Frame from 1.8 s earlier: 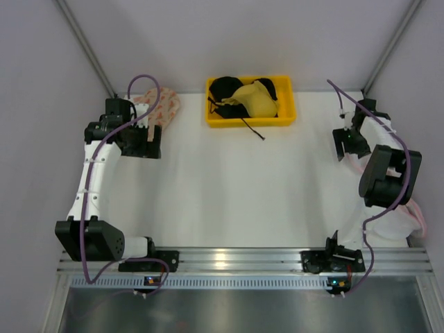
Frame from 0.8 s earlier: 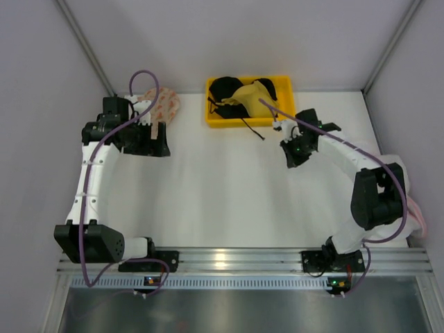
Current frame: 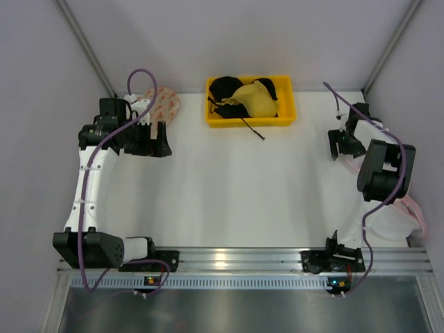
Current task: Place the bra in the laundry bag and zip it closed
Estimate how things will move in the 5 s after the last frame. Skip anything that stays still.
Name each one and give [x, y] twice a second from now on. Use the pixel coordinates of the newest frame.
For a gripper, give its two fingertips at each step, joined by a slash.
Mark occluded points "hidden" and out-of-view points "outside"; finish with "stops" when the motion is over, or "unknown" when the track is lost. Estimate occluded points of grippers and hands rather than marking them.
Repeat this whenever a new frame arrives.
pink-trimmed white mesh laundry bag: [372, 160] [343, 162] [300, 168] [283, 173] [272, 171] [260, 162] [275, 171] [281, 181] stops
robot's left gripper: [148, 151]/[170, 153] [149, 156]/[171, 159] [167, 170]/[183, 169] [176, 174]/[191, 174] [173, 172]/[189, 172] [182, 177]/[197, 177] [191, 182]/[206, 180] [216, 177]/[230, 175] [245, 158]/[259, 159] [245, 154]/[259, 156] [248, 149]/[262, 151]
robot's right gripper: [335, 159]/[353, 158] [323, 164]/[323, 164] [268, 180]/[269, 179] [267, 155]/[279, 143] [287, 158]/[294, 153] [276, 129]/[276, 129] [291, 186]/[291, 186] [290, 178]/[290, 178] [291, 180]/[291, 180] stops

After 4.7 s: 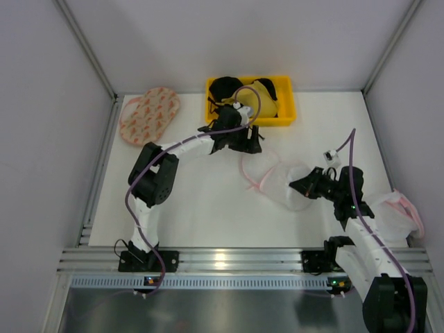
pink-trimmed white mesh laundry bag: [277, 180] [278, 181] [269, 161] [254, 158] [236, 167] [216, 161] [205, 160] stops
robot's left gripper: [247, 148]/[261, 151] [250, 155]/[260, 156] [247, 134]/[247, 134] [239, 128]/[239, 128] [206, 139]/[206, 139] [182, 144]/[182, 144] [169, 152]/[176, 149] [159, 128]/[176, 130] [153, 121]/[172, 122] [150, 119]/[169, 119] [147, 119]/[167, 119]
robot's right gripper: [291, 183]/[291, 183] [290, 184]/[290, 184] [284, 177]/[297, 177] [285, 164]/[301, 161] [278, 170]/[293, 168] [272, 168]/[286, 164] [273, 140]/[287, 136] [272, 103]/[286, 99] [266, 101]/[280, 97] [262, 103]/[274, 100] [267, 106]/[267, 106]

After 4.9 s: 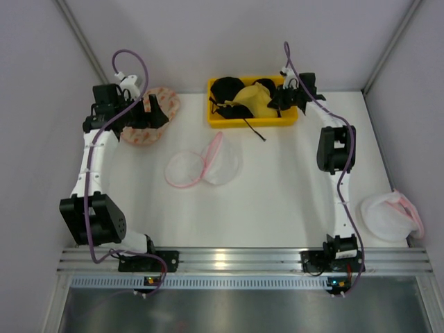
yellow bra: [255, 100] [276, 83] [296, 112] [308, 163] [295, 194] [281, 207] [278, 210] [278, 210] [279, 202] [273, 196] [279, 189]
robot's left gripper: [147, 119]/[167, 119] [148, 119]/[168, 119] [153, 125]/[172, 126] [157, 130]/[176, 131] [154, 131]/[174, 130] [156, 134]/[175, 135] [170, 138]/[186, 146] [174, 137]/[189, 147] [177, 137]/[192, 147] [208, 149]/[217, 169] [240, 172]/[243, 193]
robot's right gripper: [267, 106]/[267, 106] [277, 81]/[277, 81] [305, 100]/[305, 100] [323, 149]/[323, 149] [289, 187]/[288, 187] [254, 221]/[252, 200] [294, 165]/[302, 161] [288, 184]/[294, 184] [285, 187]/[285, 187] [282, 181]/[282, 181] [299, 169]/[299, 169]

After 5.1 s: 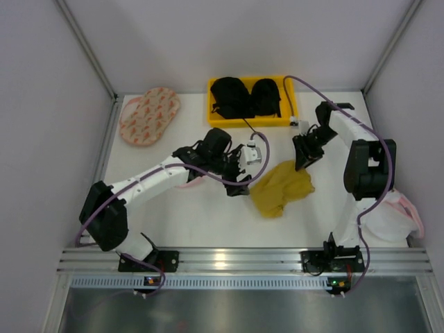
robot's left gripper: [245, 173]/[249, 193] [273, 162]/[282, 179] [278, 173]/[284, 182] [280, 177]/[280, 177] [287, 166]/[287, 166] [279, 175]/[281, 181] [248, 200]/[242, 213] [252, 201]/[246, 210] [251, 204]/[244, 212] [249, 209]/[243, 215] [250, 212]/[250, 212]
robot's right gripper: [296, 170]/[301, 169] [302, 163]/[315, 160] [312, 158]/[326, 157] [312, 158]/[324, 158] [312, 158]/[325, 157] [308, 169]/[319, 169] [302, 173]/[310, 175] [298, 173]/[298, 174] [293, 172]/[293, 172] [293, 169]/[293, 169] [288, 170]/[288, 170]

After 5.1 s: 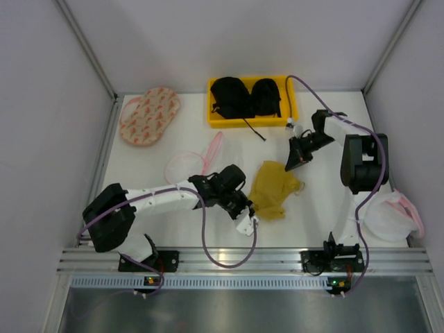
yellow bra: [273, 189] [269, 198] [266, 202] [266, 199] [265, 197] [264, 198] [265, 171] [250, 183] [245, 186] [238, 179] [206, 149]
robot's left gripper: [253, 212]/[253, 212] [263, 209]/[263, 209] [259, 192]/[259, 192] [261, 183]/[261, 183] [261, 180]/[261, 180] [259, 170]/[263, 183] [244, 140]/[254, 159] [244, 158]/[250, 176] [243, 176]/[245, 185] [242, 181]/[242, 181] [204, 143]/[204, 144]
robot's right gripper: [285, 170]/[285, 170] [274, 181]/[274, 181] [271, 184]/[274, 183] [273, 175]/[280, 175] [273, 182]/[277, 184] [273, 187]/[273, 187] [273, 167]/[273, 167] [258, 179]/[258, 179] [254, 180]/[254, 180] [248, 181]/[247, 174] [237, 134]/[250, 118]

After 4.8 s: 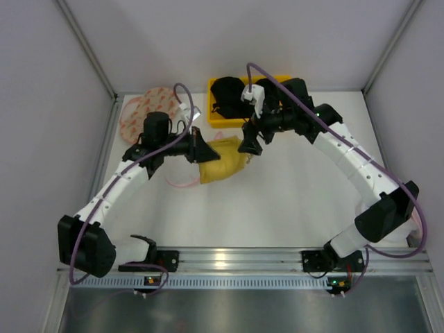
pink-trimmed white mesh laundry bag: [205, 163] [205, 163] [205, 163] [205, 163] [206, 164] [208, 173] [208, 185] [210, 192] [214, 195] [205, 173] [212, 166]
yellow bra: [222, 160] [180, 135] [168, 142] [167, 146] [171, 152] [185, 172] [205, 187] [210, 179] [215, 185] [205, 169] [217, 162]
robot's left gripper: [220, 156]/[220, 156] [171, 131]/[171, 131] [162, 138]/[163, 138] [163, 144]/[163, 144] [163, 145]/[164, 145] [180, 171]/[180, 171] [206, 188]/[207, 188] [202, 162]/[202, 162] [218, 189]/[218, 189] [200, 155]/[201, 155] [215, 153]/[216, 153]
robot's right gripper: [238, 150]/[247, 130] [228, 128]/[238, 124] [221, 145]/[234, 144] [218, 141]/[232, 141] [224, 147]/[224, 147] [227, 160]/[227, 160] [227, 168]/[227, 168] [230, 172]/[230, 172] [224, 165]/[224, 165] [226, 172]/[226, 172] [228, 178]/[228, 178]

